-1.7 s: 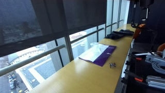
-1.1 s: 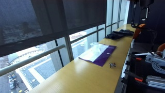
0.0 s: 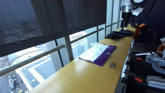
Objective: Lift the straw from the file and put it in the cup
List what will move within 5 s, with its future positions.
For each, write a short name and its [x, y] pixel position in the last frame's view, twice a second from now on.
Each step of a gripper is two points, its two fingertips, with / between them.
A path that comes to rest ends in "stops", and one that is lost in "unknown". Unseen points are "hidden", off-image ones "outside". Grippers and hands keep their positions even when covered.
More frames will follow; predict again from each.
clear plastic straw: [107, 48] [107, 48] [107, 48] [107, 48] [107, 48] [107, 48] [105, 47] [102, 42] [100, 36] [98, 32] [96, 32]
gripper: [126, 27]/[123, 31] [116, 33]/[113, 36] [110, 38]/[107, 41] [109, 41]/[105, 44] [107, 44]/[104, 47] [105, 47]/[104, 48] [104, 47]/[104, 47] [101, 42]/[101, 42] [99, 30]/[99, 30] [97, 25]/[97, 25] [97, 31]/[97, 31]

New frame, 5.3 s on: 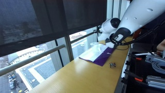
clear plastic straw: [95, 35] [93, 32] [91, 32] [93, 32] [94, 33] [94, 34] [93, 34] [93, 34] [93, 35] [94, 42] [94, 44]
gripper: [96, 32]/[96, 32] [92, 30]/[92, 30] [90, 29]/[90, 29] [92, 30]/[92, 30] [94, 30]/[94, 30] [93, 31]/[93, 31] [92, 31]/[92, 31] [92, 31]/[92, 31] [92, 32]/[92, 32] [94, 32]/[94, 32] [95, 32]/[93, 32]

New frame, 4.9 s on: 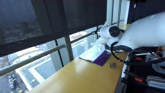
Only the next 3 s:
gripper: [95, 32]/[93, 32] [97, 32]/[92, 33] [101, 30]/[94, 33] [101, 25]/[94, 30] [106, 28]/[101, 33] [115, 34]/[113, 38] [119, 37]/[119, 40]

